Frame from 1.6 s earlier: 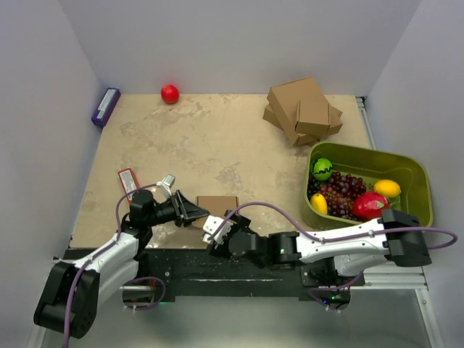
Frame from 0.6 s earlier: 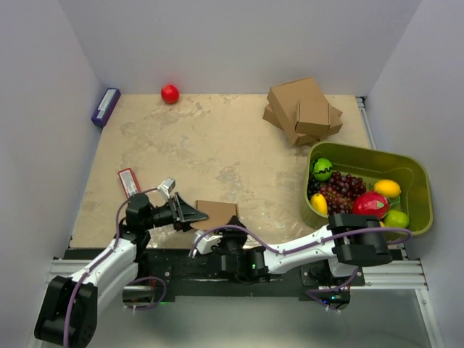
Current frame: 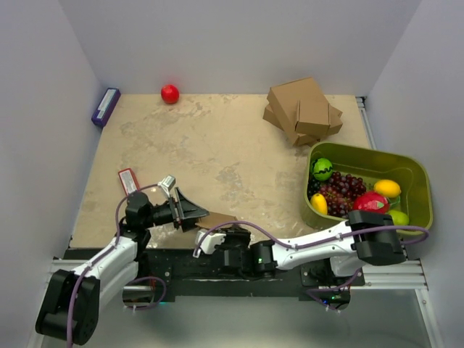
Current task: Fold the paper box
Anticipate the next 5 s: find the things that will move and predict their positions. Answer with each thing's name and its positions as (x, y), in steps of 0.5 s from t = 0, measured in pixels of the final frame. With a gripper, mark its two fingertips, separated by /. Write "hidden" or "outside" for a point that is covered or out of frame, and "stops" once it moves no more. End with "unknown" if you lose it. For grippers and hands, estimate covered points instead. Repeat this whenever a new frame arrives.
small brown cardboard box: (216, 224) (219, 221) (220, 219) (217, 219) (219, 222) (220, 222) (220, 223) (220, 223) (220, 221) (220, 219) (219, 214)
robot's left gripper: (206, 221)/(208, 212) (192, 207)/(198, 199) (181, 184)/(192, 188) (195, 184)/(203, 196) (196, 184)/(202, 197) (207, 195)/(210, 205) (206, 196)/(209, 203) (208, 198)/(210, 204) (209, 200)/(210, 203) (209, 200)/(209, 200) (207, 195)/(207, 195)

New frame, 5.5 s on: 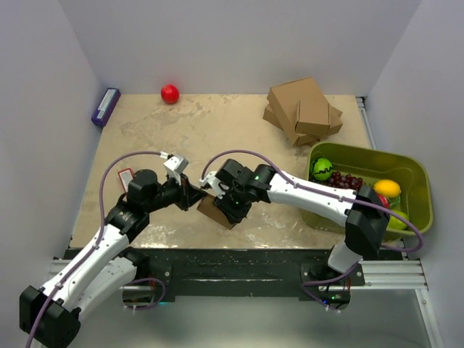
small brown cardboard box: (218, 211) (220, 212) (223, 212) (224, 210) (225, 207) (227, 210) (227, 211) (228, 213) (227, 214) stops
robot's left gripper: (206, 194)/(206, 194) (205, 196)/(205, 196) (205, 201)/(205, 201) (205, 201)/(206, 201) (197, 184)/(209, 189) (206, 191)/(211, 197) (208, 193)/(211, 196) (210, 196)/(210, 196) (209, 199)/(209, 199) stops
robot's right gripper: (232, 220)/(235, 215) (233, 219)/(236, 214) (234, 215)/(239, 206) (234, 215)/(237, 208) (235, 213)/(238, 208) (238, 216)/(240, 211) (238, 217)/(240, 212) stops

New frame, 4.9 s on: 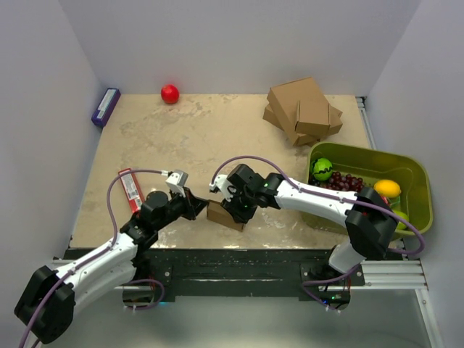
small brown cardboard box: (226, 216) (226, 217) (225, 216) (230, 207) (229, 204) (226, 203) (227, 202) (226, 206) stops
robot's left gripper: (208, 202)/(208, 202) (207, 205)/(207, 205) (206, 205)/(206, 205) (200, 218)/(200, 218) (206, 200)/(207, 200) (204, 190)/(208, 191) (204, 187)/(209, 189) (192, 184)/(206, 188) (199, 199)/(211, 203) (203, 200)/(211, 203) (207, 200)/(213, 202)
robot's right gripper: (237, 220)/(239, 215) (237, 220)/(239, 215) (237, 219)/(239, 214) (238, 210)/(243, 204) (236, 209)/(242, 202) (235, 206)/(236, 205) (235, 208)/(236, 206) (233, 213)/(233, 212) stops

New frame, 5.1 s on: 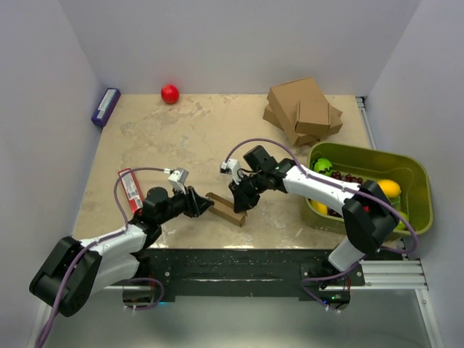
robot's right gripper: (235, 211)/(236, 210) (237, 209)/(247, 199) (243, 204)/(254, 199) (248, 210)/(254, 208) (249, 211)/(252, 211) (250, 211)/(253, 209) (250, 210)/(254, 209) (249, 211)/(250, 211) stops

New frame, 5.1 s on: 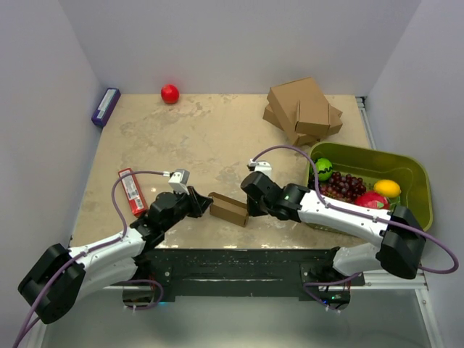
robot's right gripper: (248, 208)/(249, 208) (248, 207)/(248, 207) (247, 206)/(247, 206) (245, 212)/(246, 212) (243, 220)/(244, 220) (243, 222)/(247, 222) (237, 212)/(255, 211) (240, 207)/(255, 207) (241, 209)/(253, 209) stops

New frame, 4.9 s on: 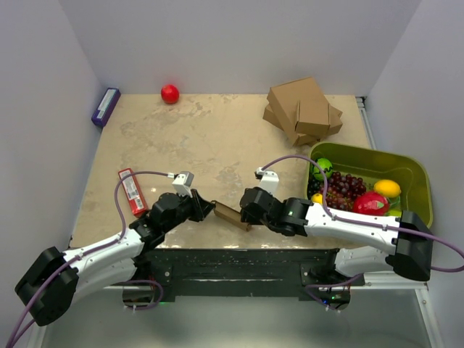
small brown cardboard box: (232, 216) (232, 216) (231, 216) (230, 215) (238, 210) stops
robot's left gripper: (213, 204)/(214, 204) (213, 204)/(214, 204) (213, 204)/(214, 204) (213, 204)/(214, 204) (214, 203)/(215, 203) (216, 195)/(227, 197) (223, 190)/(238, 193) (229, 197)/(236, 198) (231, 201)/(236, 201) stops
robot's right gripper: (241, 212)/(252, 212) (242, 213)/(251, 213) (242, 217)/(249, 217) (241, 218)/(247, 217) (242, 216)/(247, 216) (243, 216)/(247, 215) (243, 216)/(247, 215) (243, 216)/(247, 215) (241, 218)/(251, 217) (242, 216)/(257, 213) (249, 197)/(255, 196)

